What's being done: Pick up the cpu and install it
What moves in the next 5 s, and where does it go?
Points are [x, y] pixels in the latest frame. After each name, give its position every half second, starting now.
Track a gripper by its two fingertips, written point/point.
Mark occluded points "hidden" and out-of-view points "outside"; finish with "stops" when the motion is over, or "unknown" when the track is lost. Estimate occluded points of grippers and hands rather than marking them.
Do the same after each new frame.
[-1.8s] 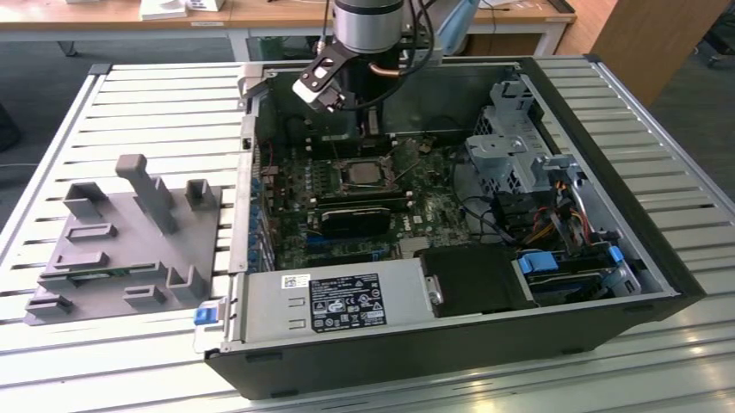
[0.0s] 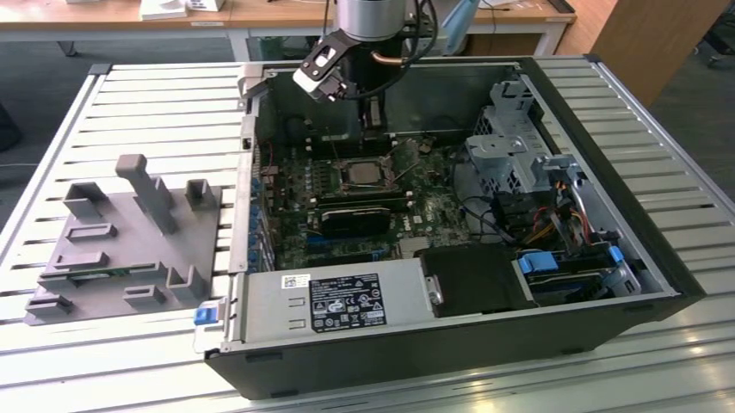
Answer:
gripper: [370, 159]/[370, 159] [372, 159]/[372, 159] [376, 159]/[376, 159] [381, 158]/[381, 158] [385, 157]/[385, 157] [388, 155]/[388, 155] [395, 154]/[395, 154] [398, 154]/[398, 154] [400, 154]/[400, 154] stops

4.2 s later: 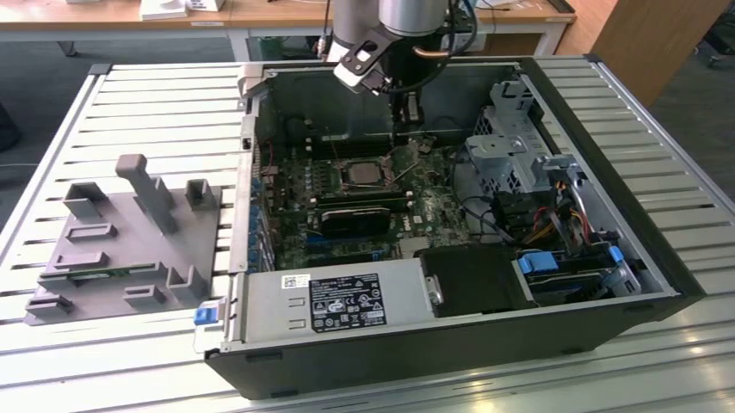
gripper: [400, 154]/[400, 154] [403, 154]/[403, 154] [405, 154]/[405, 154] [408, 154]/[408, 154] [410, 154]/[410, 154] [414, 154]/[414, 153] [418, 153]/[418, 153] stops

